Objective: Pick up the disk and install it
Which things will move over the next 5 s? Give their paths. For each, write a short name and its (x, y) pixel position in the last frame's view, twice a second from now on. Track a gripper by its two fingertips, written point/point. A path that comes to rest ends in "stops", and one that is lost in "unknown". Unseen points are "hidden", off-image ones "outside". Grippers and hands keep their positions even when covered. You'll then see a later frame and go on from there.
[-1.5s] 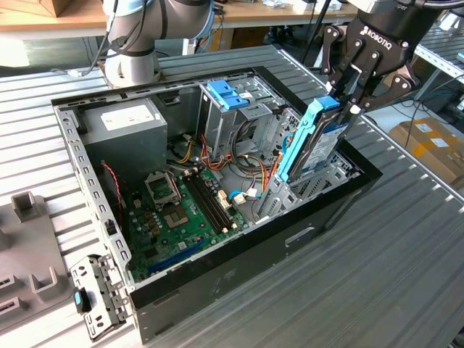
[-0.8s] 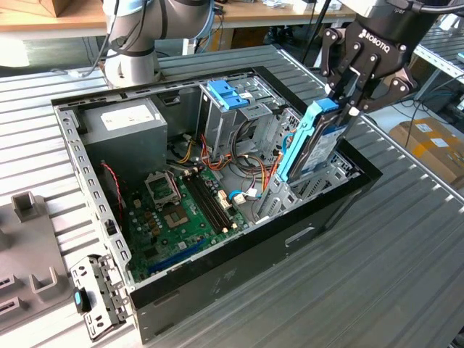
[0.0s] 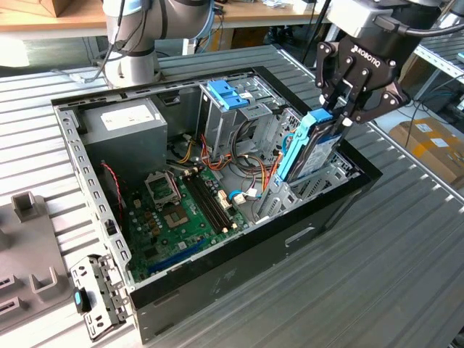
hard disk in blue caddy: (309, 152) (306, 157) (304, 162) (302, 167) (299, 173) (296, 180) (293, 186) stops
gripper: (323, 119)/(334, 130) (318, 128)/(329, 139) (314, 134)/(325, 145) (313, 137)/(323, 148) (313, 137)/(323, 148) (310, 134)/(327, 151) (308, 138)/(324, 154) (304, 143)/(320, 159) (303, 143)/(318, 160) stops

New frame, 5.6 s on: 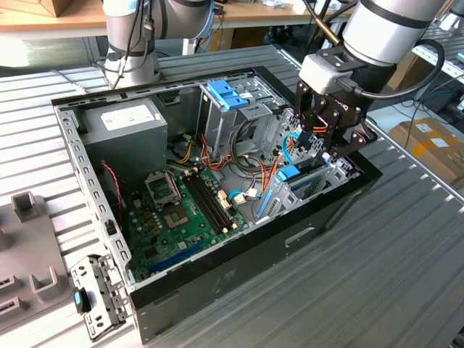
gripper: (301, 145)/(317, 162) (299, 142)/(314, 158) (297, 141)/(312, 157) (299, 140)/(314, 156) (303, 139)/(318, 154) stops

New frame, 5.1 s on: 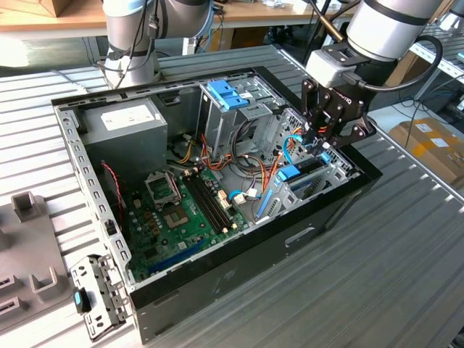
gripper: (307, 141)/(319, 153) (308, 142)/(317, 152) (312, 146)/(314, 149) stops

